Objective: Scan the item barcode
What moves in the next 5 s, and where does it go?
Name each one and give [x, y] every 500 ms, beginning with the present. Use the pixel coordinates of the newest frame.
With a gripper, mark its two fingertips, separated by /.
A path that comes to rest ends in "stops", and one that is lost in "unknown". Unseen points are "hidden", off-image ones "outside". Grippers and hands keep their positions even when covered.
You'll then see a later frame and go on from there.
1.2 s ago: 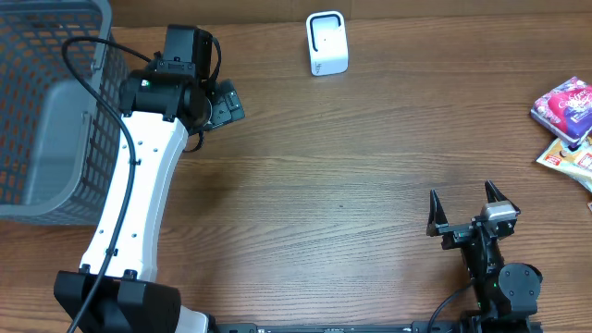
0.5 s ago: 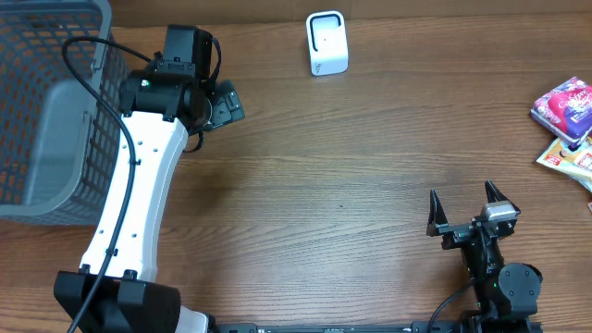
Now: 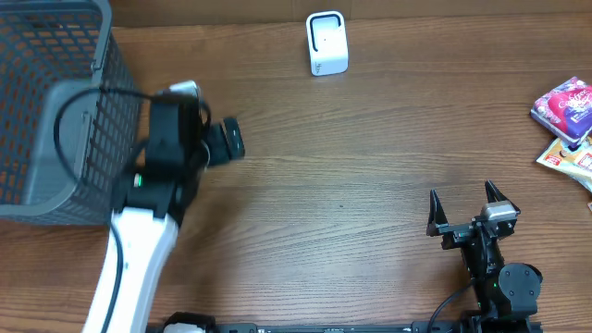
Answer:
robot's left gripper: [186, 140]/[235, 131] [184, 182]/[236, 190] [177, 184]/[231, 191] [168, 189]/[220, 190] [160, 195]/[209, 190] stops

